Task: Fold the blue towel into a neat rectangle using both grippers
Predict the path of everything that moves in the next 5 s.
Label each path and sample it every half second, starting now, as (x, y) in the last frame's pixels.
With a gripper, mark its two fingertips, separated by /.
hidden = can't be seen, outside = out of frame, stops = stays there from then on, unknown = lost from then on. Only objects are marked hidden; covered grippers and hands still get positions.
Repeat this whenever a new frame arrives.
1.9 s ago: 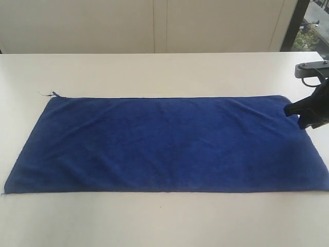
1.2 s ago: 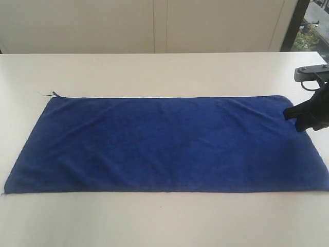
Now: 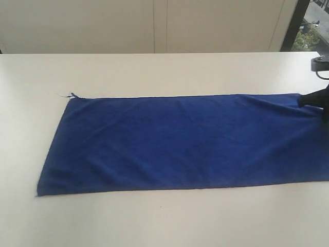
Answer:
blue towel: (184, 143) (184, 139) (185, 135) (173, 133) (157, 140) (149, 142) stops
robot's right gripper: (327, 123)/(328, 123) outside (295, 59)/(296, 59) (225, 42)/(225, 42) (136, 72)/(136, 72) (111, 92)/(111, 91) (92, 114)/(92, 114) (80, 126)/(81, 126) (73, 134)/(88, 128) (66, 109)/(88, 102) (119, 106)/(119, 106)

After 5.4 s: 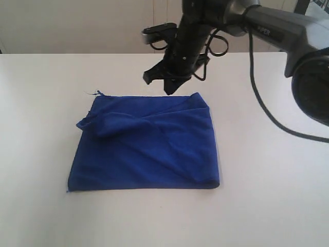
blue towel: (147, 144) (147, 144) (155, 143) (167, 144) (166, 149) (166, 151) (166, 151) (166, 151) (168, 151) (180, 147) (191, 143)
robot's left gripper: outside outside outside outside outside outside (33, 131)/(35, 130) (88, 136)/(90, 136) (100, 145)/(102, 145) (102, 140)/(103, 141) (105, 137)/(107, 137)
robot's right gripper: (168, 92)/(168, 92) (189, 96)/(189, 96) (207, 111)/(208, 111) (227, 123)/(227, 123) (227, 141)/(227, 141) (225, 126)/(225, 126) (203, 101)/(203, 101) (197, 95)/(197, 95) (183, 106)/(183, 106) (191, 106)/(191, 106) (233, 108)/(233, 108)

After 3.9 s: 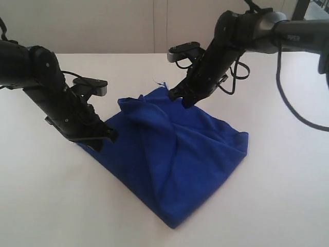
blue towel: (166, 151) (177, 148) (189, 144) (200, 140) (200, 140) (192, 141) (163, 144) (148, 146) (144, 146) (141, 147) (141, 147)
robot's left gripper: (99, 147)/(101, 147) (102, 139)/(104, 140) (102, 143)/(103, 143) (145, 123)/(146, 123) (152, 141)/(153, 142) (143, 151)/(144, 151) (100, 150)/(102, 151) (86, 146)/(87, 148) (94, 126)/(96, 128) (149, 94)/(150, 96) (162, 97)/(170, 110)
robot's right gripper: (185, 106)/(185, 106) (185, 107)/(185, 107) (230, 111)/(230, 111) (238, 72)/(239, 72) (239, 79)/(239, 79) (239, 79)/(239, 79) (239, 79)/(239, 79) (237, 79)/(237, 79) (231, 78)/(231, 78) (227, 70)/(227, 70) (237, 70)/(237, 70)

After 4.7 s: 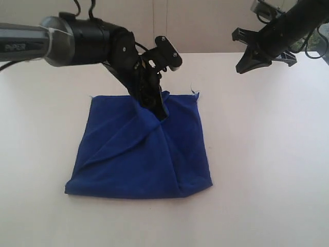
robot's left gripper: (159, 99)/(160, 100) (170, 93)/(181, 113) (169, 101)/(175, 123) (171, 99)/(174, 122) (188, 109)/(194, 133) (194, 107)/(198, 131) (178, 99)/(184, 122) (185, 105)/(191, 128) (185, 98)/(191, 122) (170, 100)/(174, 124) (169, 106)/(172, 129)

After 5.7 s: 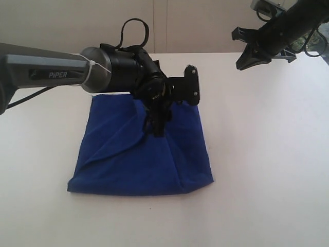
robot's left gripper: (165, 95)/(169, 118) (156, 99)/(159, 118) (157, 107)/(158, 111) (122, 94)/(125, 97) (116, 104)/(119, 106) (114, 106)/(117, 108) stops
robot's right gripper: (238, 67)/(238, 67) (238, 67)/(238, 67) (238, 67)/(238, 67) (236, 70)/(236, 70) (188, 74)/(190, 74) (167, 85)/(175, 82) (150, 99)/(159, 97) (147, 99)/(157, 97) (149, 108)/(149, 108) (151, 100)/(152, 99) (154, 91)/(155, 90)

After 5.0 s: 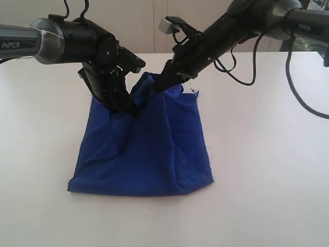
robot's right gripper: (154, 90)/(155, 90) (144, 120)/(145, 120) (182, 114)/(192, 106) (179, 125)/(186, 118) (177, 117)/(177, 117) (153, 116)/(153, 116) (143, 128)/(150, 125) (178, 108)/(185, 103) (192, 125)/(200, 116) (179, 143)/(188, 123) (172, 139)/(179, 123)

